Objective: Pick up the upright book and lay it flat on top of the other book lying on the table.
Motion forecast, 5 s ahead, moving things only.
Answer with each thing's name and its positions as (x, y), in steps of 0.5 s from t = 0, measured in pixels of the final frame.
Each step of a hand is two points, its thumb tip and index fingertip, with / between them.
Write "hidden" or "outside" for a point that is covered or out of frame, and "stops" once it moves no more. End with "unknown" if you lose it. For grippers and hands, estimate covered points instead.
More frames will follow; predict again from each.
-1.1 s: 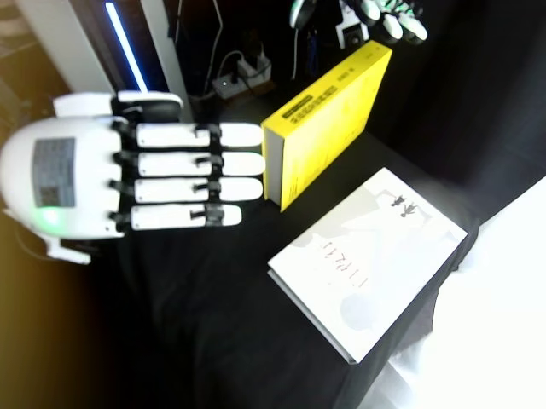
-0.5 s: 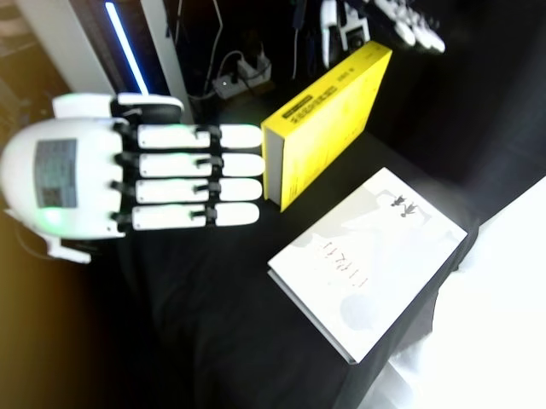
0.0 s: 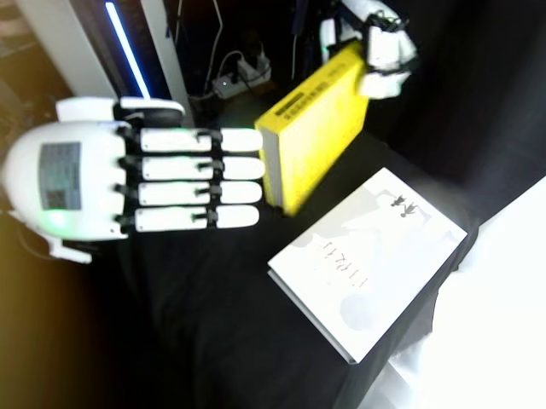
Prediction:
yellow book: (315, 127) (302, 105) (302, 111) (301, 108) (301, 105) (309, 132) (321, 172) (333, 211) (348, 210) (363, 188) (376, 140)
left robot hand: (183, 110)/(261, 140) (181, 101)/(258, 123) (242, 47)/(325, 26) (255, 61)/(319, 53) (261, 83)/(305, 95) (275, 108)/(316, 123) (292, 134)/(338, 146) (309, 161)/(360, 169) (312, 171)/(366, 187) (308, 173)/(366, 202) (287, 160)/(377, 200)
right robot hand: (327, 63)/(362, 89) (314, 35)/(346, 56) (323, 35)/(351, 57) (318, 27)/(359, 49) (311, 18)/(368, 39) (301, 22)/(379, 34) (291, 31)/(392, 31) (280, 41)/(404, 29) (279, 40)/(410, 27) (282, 36)/(413, 24) (285, 34)/(406, 19)

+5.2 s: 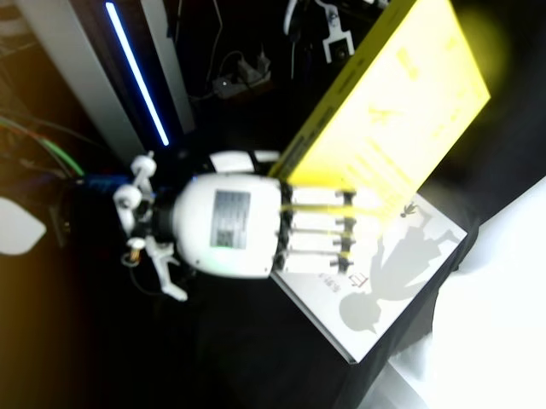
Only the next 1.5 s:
yellow book: (381, 126) (404, 147) (354, 186) (328, 166)
left robot hand: (281, 157)/(380, 199) (305, 177)/(392, 248) (304, 189)/(393, 253) (261, 123)/(381, 181)
right robot hand: (286, 33)/(404, 17) (290, 35)/(410, 20) (293, 39)/(418, 31) (293, 41)/(417, 35)

